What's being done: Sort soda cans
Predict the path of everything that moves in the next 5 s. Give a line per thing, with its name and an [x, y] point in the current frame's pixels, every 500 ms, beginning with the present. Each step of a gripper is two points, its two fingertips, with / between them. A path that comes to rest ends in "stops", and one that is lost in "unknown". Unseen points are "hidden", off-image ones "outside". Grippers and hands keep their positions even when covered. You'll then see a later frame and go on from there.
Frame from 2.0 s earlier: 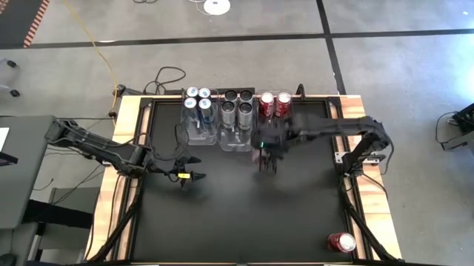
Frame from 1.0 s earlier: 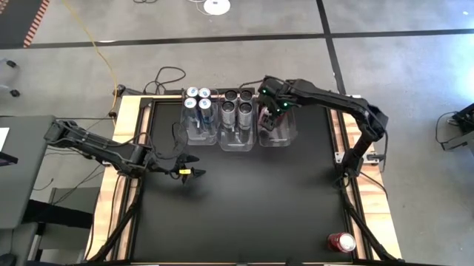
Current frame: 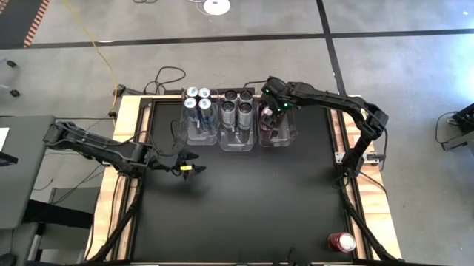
red soda can: [341, 242] [341, 242] [341, 242] [341, 242] [341, 242] [341, 242] [343, 243] [343, 243] [332, 240] [303, 212] [281, 182]
robot's left gripper: [199, 157]/[206, 168] [200, 157]/[206, 170] [203, 164]/[205, 178] [204, 166]/[205, 181] [204, 167]/[204, 182] [204, 170]/[203, 186] stops
robot's right gripper: [263, 120]/[270, 108] [270, 112]/[280, 101] [297, 152]/[310, 144] [312, 194]/[326, 183] [329, 224]/[339, 208] [334, 244]/[342, 224] [341, 252]/[347, 232] [349, 257]/[355, 238] [338, 254]/[345, 238] [299, 229]/[311, 218] [274, 187]/[289, 184]

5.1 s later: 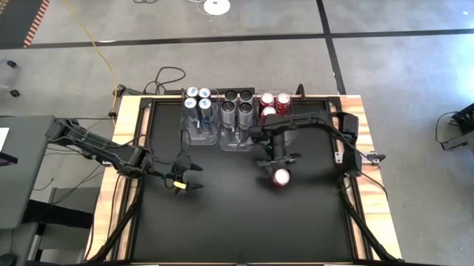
red soda can: [279, 177] [279, 177] [279, 176] [280, 175] [280, 175] [281, 174] [285, 166] [286, 140] [286, 117] [281, 117] [281, 118]
robot's left gripper: [203, 171]/[203, 187] [203, 173]/[202, 189] [203, 173]/[202, 189] [201, 173]/[201, 189] [202, 170]/[201, 187] [202, 168]/[202, 185] [202, 163]/[204, 180] [202, 159]/[205, 174] stops
robot's right gripper: [273, 183]/[289, 181] [271, 179]/[286, 178] [272, 180]/[291, 178] [276, 162]/[293, 157] [274, 169]/[290, 159] [273, 180]/[286, 168] [285, 172]/[295, 164] [282, 143]/[292, 135] [283, 117]/[293, 110] [276, 118]/[284, 110] [276, 119]/[285, 111]

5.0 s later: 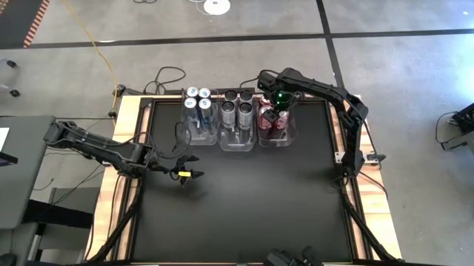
robot's left gripper: [199, 160]/[204, 174] [200, 161]/[204, 175] [207, 156]/[208, 166] [206, 161]/[206, 162] [193, 154]/[193, 154] [192, 156]/[192, 156] [188, 163]/[188, 163] [188, 167]/[188, 167] [183, 166]/[183, 166] stops
robot's right gripper: [276, 119]/[285, 111] [277, 112]/[291, 103] [283, 118]/[292, 112] [287, 151]/[288, 149] [273, 156]/[273, 155] [288, 154]/[288, 154] [283, 161]/[283, 161] [283, 155]/[283, 155] [294, 159]/[294, 159] [297, 160]/[297, 160] [302, 160]/[302, 159]

